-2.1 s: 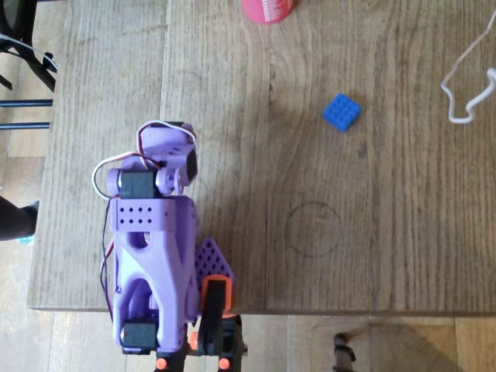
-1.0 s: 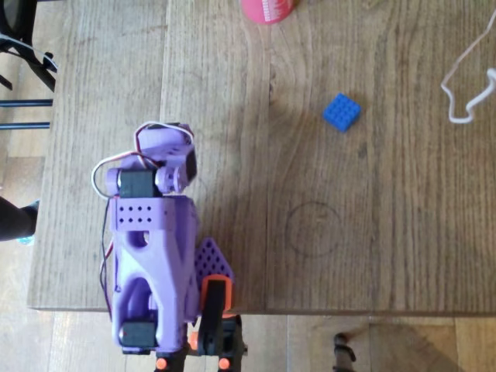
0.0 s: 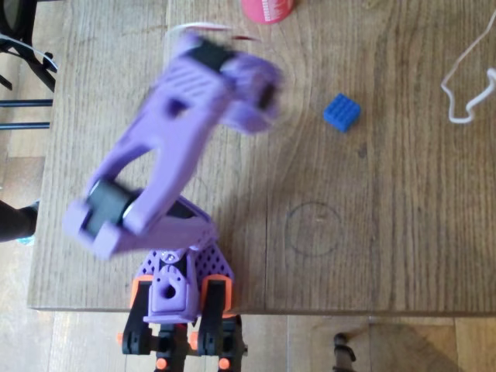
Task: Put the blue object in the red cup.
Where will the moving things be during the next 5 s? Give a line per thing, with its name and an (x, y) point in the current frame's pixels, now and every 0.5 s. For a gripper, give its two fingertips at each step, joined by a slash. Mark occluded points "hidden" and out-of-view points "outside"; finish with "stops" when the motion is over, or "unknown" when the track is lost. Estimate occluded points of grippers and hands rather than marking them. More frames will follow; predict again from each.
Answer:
purple robot gripper: (261, 98)/(265, 90) (321, 72)/(328, 64) (327, 72)/(343, 50) (329, 88)/(360, 46) (330, 115)/(360, 67) (334, 123)/(356, 85) (335, 124)/(350, 99) outside outside outside outside

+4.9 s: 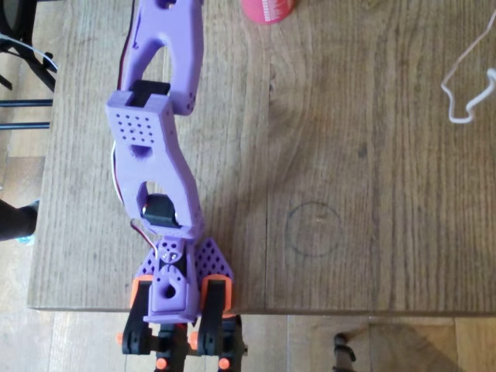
purple robot gripper: outside outside outside outside outside outside outside outside (176, 120)/(175, 112) (180, 123)/(180, 115) (187, 127)/(187, 120)

